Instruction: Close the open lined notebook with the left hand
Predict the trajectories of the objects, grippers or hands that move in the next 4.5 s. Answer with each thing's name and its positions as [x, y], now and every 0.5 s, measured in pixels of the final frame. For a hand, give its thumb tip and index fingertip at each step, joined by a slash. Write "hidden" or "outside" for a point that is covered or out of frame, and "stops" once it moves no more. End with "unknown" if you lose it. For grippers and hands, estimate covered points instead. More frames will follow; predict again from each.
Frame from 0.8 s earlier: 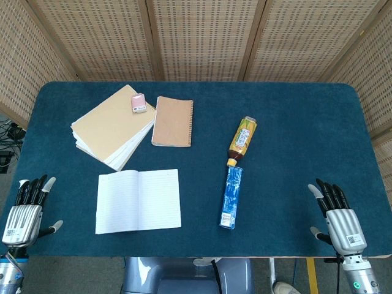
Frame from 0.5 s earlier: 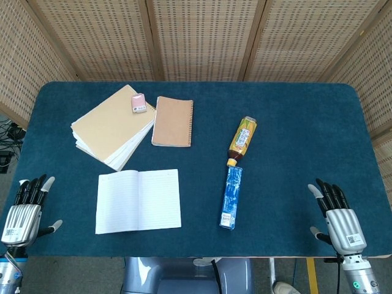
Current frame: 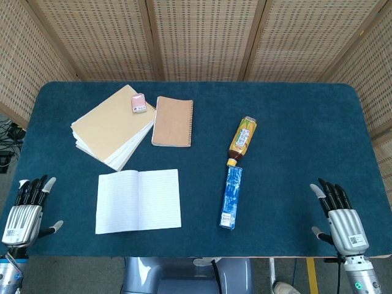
white lined notebook: [138, 201] [138, 201] [138, 201] [138, 201] [138, 201] [138, 201] [139, 197] [139, 191] [144, 189] [151, 190]
left robot hand: [61, 222]/[54, 179] [72, 230]/[71, 186] [95, 235]/[102, 195] [108, 235]/[118, 197] [113, 235]/[123, 197] [115, 234]/[126, 198] [116, 228]/[126, 197] [115, 219]/[126, 192] [116, 213]/[128, 185] [125, 208]/[138, 180]

